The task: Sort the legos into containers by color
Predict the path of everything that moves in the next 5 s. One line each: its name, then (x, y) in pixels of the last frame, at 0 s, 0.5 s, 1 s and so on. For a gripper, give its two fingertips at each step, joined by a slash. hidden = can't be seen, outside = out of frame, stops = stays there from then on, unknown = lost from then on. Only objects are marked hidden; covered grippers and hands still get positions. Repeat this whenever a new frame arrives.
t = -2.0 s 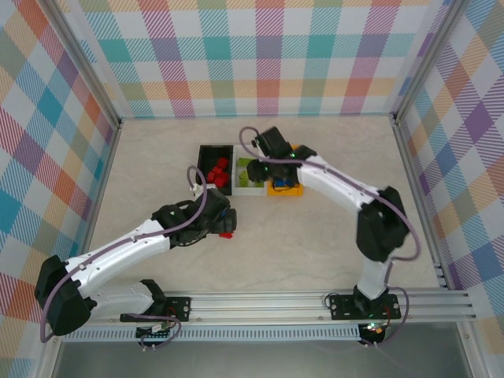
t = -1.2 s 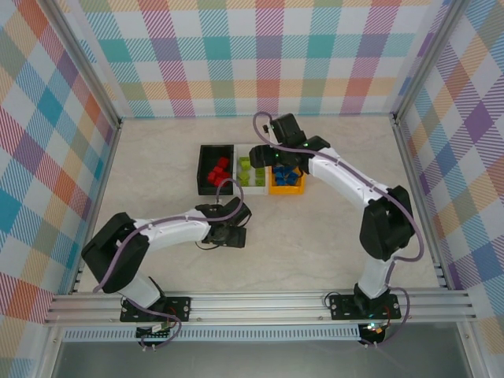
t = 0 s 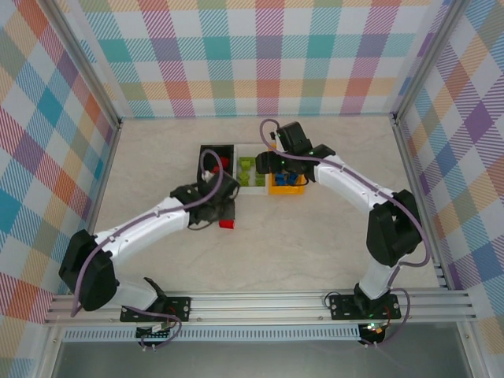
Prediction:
red lego brick: (227, 224) (227, 224) (227, 224) hidden hidden hidden hidden (231, 233) (232, 238) hidden hidden
robot's left gripper: (216, 209)/(227, 209) (215, 172)/(226, 171) (211, 185)/(237, 183) (216, 227)/(241, 231) (217, 225)/(239, 229) (219, 222)/(236, 224) (218, 215)/(233, 215) (210, 198)/(231, 196) (221, 231)/(246, 235) (224, 236)/(242, 239) (221, 223)/(235, 224)
robot's right gripper: (261, 164)/(280, 163) (267, 170)/(286, 169) (268, 172)/(288, 171) (268, 174)/(288, 173) (269, 173)/(289, 173) (270, 173)/(289, 173) (270, 173)/(290, 172) (271, 176)/(291, 175) stops

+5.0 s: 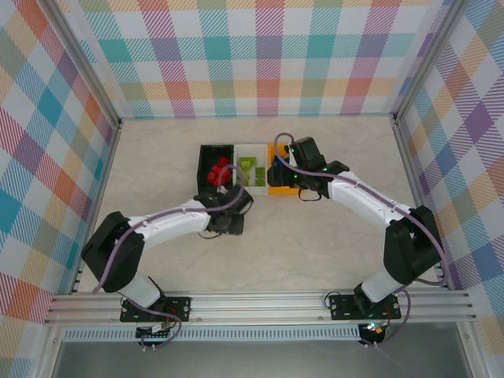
blue lego brick: hidden hidden (225, 214) (225, 214) (225, 214) hidden hidden hidden (281, 168) stops
robot's left gripper: (221, 224)/(235, 225) (208, 166)/(222, 164) (197, 158)/(226, 150) (171, 173)/(201, 162) (172, 177)/(202, 168) (171, 179)/(201, 169) (171, 179)/(201, 169) (171, 182)/(201, 173) (171, 188)/(200, 178) (154, 185)/(183, 174) (144, 194)/(171, 187)
robot's right gripper: (272, 177)/(292, 176) (271, 178)/(290, 178) (247, 200)/(267, 196) (214, 213)/(235, 207) (213, 214)/(237, 208) (214, 215)/(233, 210) (217, 214)/(233, 210) (239, 194)/(256, 191) (269, 157)/(291, 160) (282, 141)/(309, 146) (303, 149)/(330, 158)

